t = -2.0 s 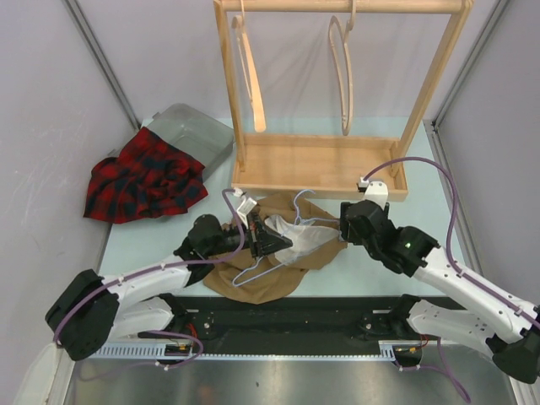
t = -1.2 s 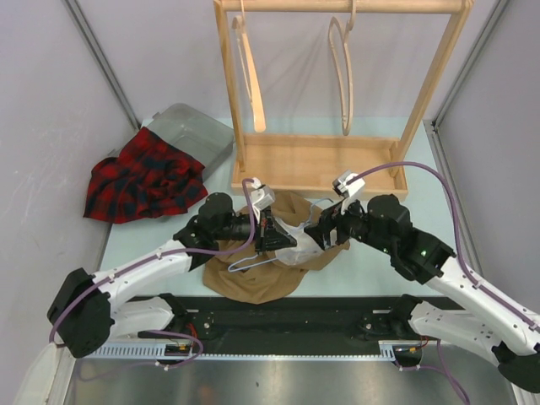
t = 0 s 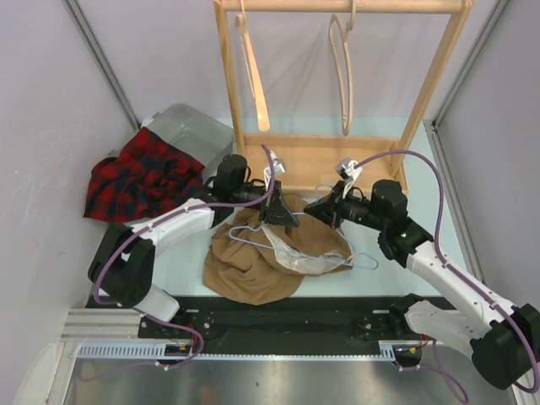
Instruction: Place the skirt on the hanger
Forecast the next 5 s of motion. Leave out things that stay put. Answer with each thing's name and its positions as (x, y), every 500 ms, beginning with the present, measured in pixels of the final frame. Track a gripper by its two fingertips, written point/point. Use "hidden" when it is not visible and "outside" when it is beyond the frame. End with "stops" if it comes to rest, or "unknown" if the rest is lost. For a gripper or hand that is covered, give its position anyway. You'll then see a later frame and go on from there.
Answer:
brown skirt: (273, 251) (273, 251) (273, 251) (273, 251) (273, 251) (274, 240) (275, 228) (274, 231) (275, 237) stops
light blue wire hanger: (309, 235) (314, 239) (320, 234) (326, 229) (332, 226) (332, 209) (331, 188) (325, 179) (317, 222) (315, 232) (318, 234)
wooden hanger: (251, 66) (251, 66) (251, 66) (251, 66) (250, 66) (244, 64) (238, 61) (243, 57) (236, 61) stops
robot's left gripper: (300, 224)/(300, 224) (278, 189)/(290, 200) (255, 227)/(271, 232) (264, 218)/(281, 219) (279, 203)/(291, 203) (283, 210)/(283, 210) (278, 153)/(278, 153) (262, 192)/(262, 192) (248, 223)/(248, 223) (242, 211)/(242, 211) (242, 211)/(242, 211)
robot's right gripper: (305, 209)/(305, 209) (311, 214)/(311, 214) (321, 203)/(321, 203) (329, 201)/(329, 201) (336, 200)/(336, 200) (336, 196)/(336, 196) (334, 162)/(334, 162) (328, 156)/(328, 156) (313, 196)/(313, 196) (303, 213)/(303, 213) (309, 209)/(309, 209)

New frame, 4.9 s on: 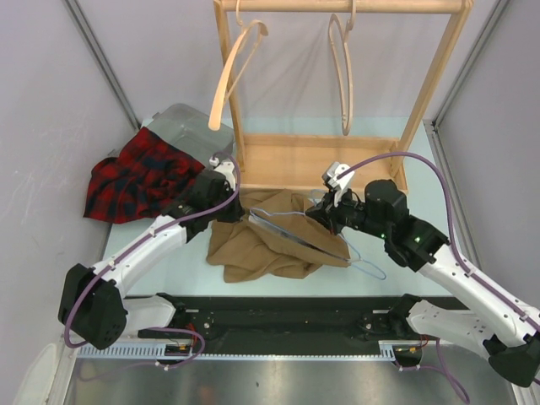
wooden hanger: (236, 64) (247, 61) (237, 64) (242, 61) (239, 63) (238, 60) (238, 60) (243, 62) (239, 62) (243, 64) (246, 63)
robot's left gripper: (242, 211)/(242, 211) (245, 214)/(245, 214) (245, 218)/(250, 219) (250, 203)/(264, 206) (276, 218)/(276, 218) (261, 238)/(261, 238) (255, 227)/(259, 228) (258, 225)/(266, 226) (260, 222)/(266, 222) (263, 221)/(264, 221) (257, 216)/(257, 216)

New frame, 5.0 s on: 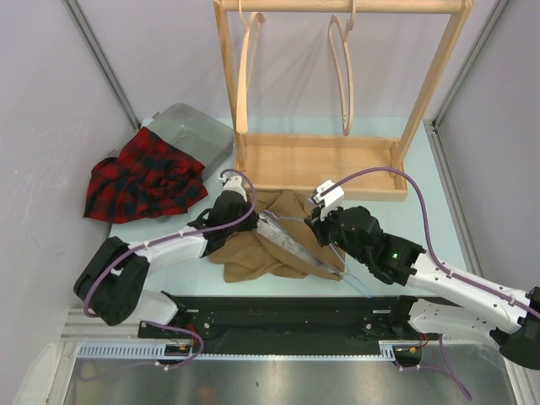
light blue wire hanger: (315, 242) (313, 245) (310, 247) (307, 246) (305, 244) (303, 242) (301, 241) (300, 241) (300, 241) (299, 241) (296, 239)
wooden hanger: (246, 63) (246, 64) (248, 65) (253, 65) (256, 64) stops
robot's left gripper: (257, 216)/(257, 216) (255, 214)/(255, 214) (256, 215)/(256, 215) (258, 211)/(258, 211) (261, 209)/(261, 209) (260, 207)/(260, 207) (246, 210)/(252, 210) (250, 215)/(250, 215) (247, 205)/(247, 205) (245, 198)/(245, 198) (245, 194)/(245, 194)
robot's right gripper: (307, 218)/(307, 218) (305, 222)/(305, 222) (298, 226)/(298, 226) (294, 224)/(294, 224) (290, 216)/(290, 216) stops

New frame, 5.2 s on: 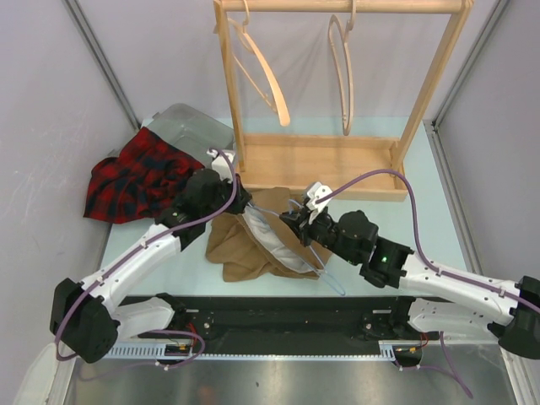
light blue wire hanger: (294, 238) (294, 234) (293, 230) (290, 225) (279, 231) (278, 231) (280, 229) (280, 226) (280, 228) (279, 228) (280, 217)
robot's left gripper: (252, 196)/(252, 196) (258, 196)/(258, 196) (252, 176)/(276, 184) (251, 168)/(268, 177) (237, 168)/(262, 182) (221, 165)/(250, 172) (197, 200)/(219, 197) (192, 202)/(216, 194) (199, 200)/(221, 193) (215, 199)/(234, 196) (212, 203)/(234, 202)
robot's right gripper: (281, 215)/(281, 215) (277, 207)/(277, 207) (278, 203)/(278, 203) (276, 198)/(276, 198) (269, 208)/(269, 208) (269, 207)/(269, 207) (274, 201)/(274, 201) stops

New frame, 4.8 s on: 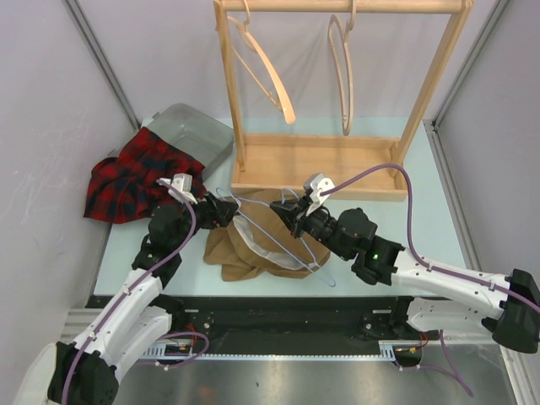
brown skirt: (264, 235) (266, 233) (271, 231) (282, 245) (286, 252) (287, 258) (286, 257) (285, 256) (277, 225) (268, 202) (282, 199)
light blue wire hanger: (278, 226) (282, 204) (295, 169) (298, 182) (303, 223) (297, 228) (296, 226) (285, 203) (263, 145) (265, 110) (289, 108)
robot's left gripper: (219, 203)/(238, 203) (186, 182)/(213, 180) (181, 148)/(211, 156) (212, 161)/(228, 196) (249, 197)/(242, 230) (260, 211)/(256, 226) (258, 224)/(258, 232) (255, 215)/(255, 215) (237, 177)/(237, 177) (251, 134)/(251, 134) (280, 129)/(280, 129)
robot's right gripper: (272, 203)/(272, 203) (273, 185)/(273, 185) (290, 137)/(290, 137) (283, 151)/(283, 151) (284, 195)/(284, 195) (283, 203)/(283, 203) (280, 199)/(280, 199) (278, 199)/(285, 178) (329, 167)/(354, 149) (344, 147)/(372, 139) (341, 151)/(368, 145)

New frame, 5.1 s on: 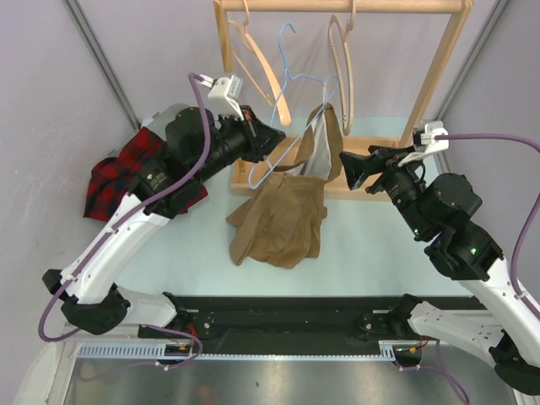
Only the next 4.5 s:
brown skirt: (285, 198) (294, 173) (310, 148) (298, 154) stops
light blue wire hanger: (294, 107) (304, 80) (305, 68) (288, 72) (289, 73) (287, 78) stops
wooden hanger: (256, 65) (255, 65) (253, 65) (251, 65) (246, 65) (246, 62) (240, 62) (244, 64) (247, 66) (252, 65)
robot's left gripper: (284, 133)/(284, 133) (309, 97)/(309, 97) (309, 78)/(309, 78) (295, 77)/(295, 77) (290, 95)/(303, 92) (239, 99)/(268, 96) (178, 183)/(205, 173) (166, 179)/(189, 166) (175, 162)/(190, 153) (182, 151)/(182, 151)
robot's right gripper: (343, 151)/(370, 146) (357, 154)/(385, 150) (364, 158)/(392, 155) (356, 165)/(382, 160) (346, 166)/(374, 161) (342, 166)/(375, 161) (338, 177)/(370, 174) (322, 180)/(353, 176) (322, 173)/(352, 171) (325, 170)/(354, 169)

